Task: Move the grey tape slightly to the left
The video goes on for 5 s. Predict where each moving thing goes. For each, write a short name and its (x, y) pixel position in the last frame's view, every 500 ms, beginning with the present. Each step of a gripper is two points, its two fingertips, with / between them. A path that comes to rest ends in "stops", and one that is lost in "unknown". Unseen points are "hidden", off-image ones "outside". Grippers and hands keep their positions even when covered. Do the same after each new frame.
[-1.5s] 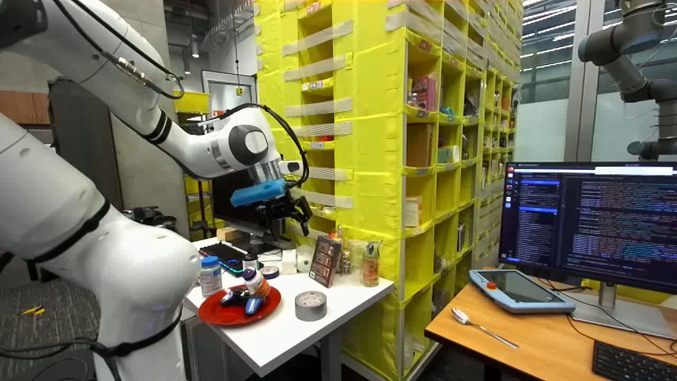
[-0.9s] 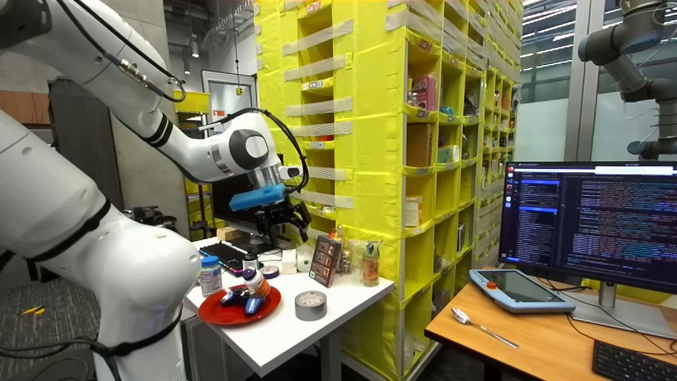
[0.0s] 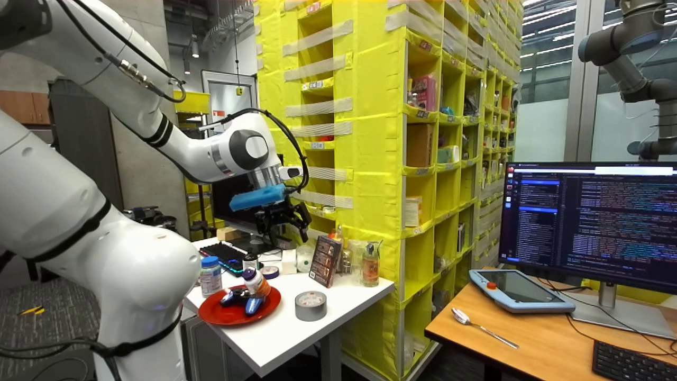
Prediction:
gripper: (306, 242)/(278, 247) (306, 242)/(278, 247) (301, 224)/(274, 230) (268, 146)/(242, 158) (228, 106)/(201, 119) (230, 124)/(203, 137) (264, 162)/(239, 172) (284, 195)/(259, 200) (281, 210)/(256, 212) stops

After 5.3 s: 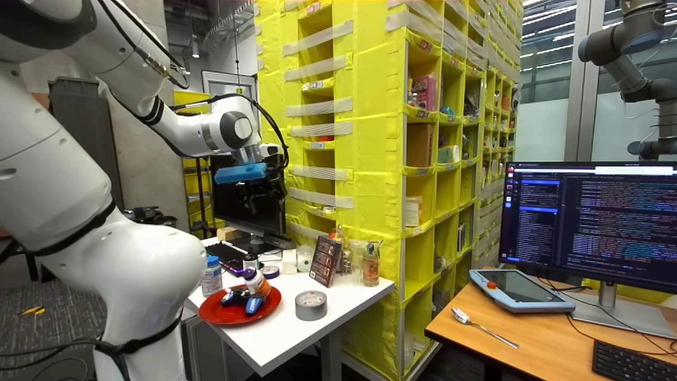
grey tape roll: (311, 306) (311, 306) (311, 306) (311, 306) (311, 306) (311, 306) (311, 306) (311, 306) (312, 304) (313, 299) (304, 291)
gripper: (281, 212)/(256, 215) (284, 239)/(262, 241) (287, 261)/(280, 261) (287, 289)/(286, 289) (291, 301)/(291, 300) (296, 295)/(296, 295) (303, 290)/(303, 290) (316, 293)/(315, 293) (315, 297)/(315, 297) (317, 298)/(317, 298) (306, 287)/(306, 287)

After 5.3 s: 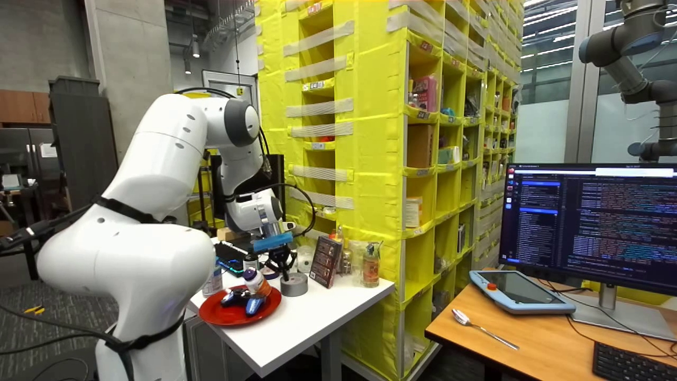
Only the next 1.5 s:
gripper: (289, 280)/(289, 280) (278, 274)/(278, 274) (289, 259)/(289, 259) (296, 230)/(293, 231)

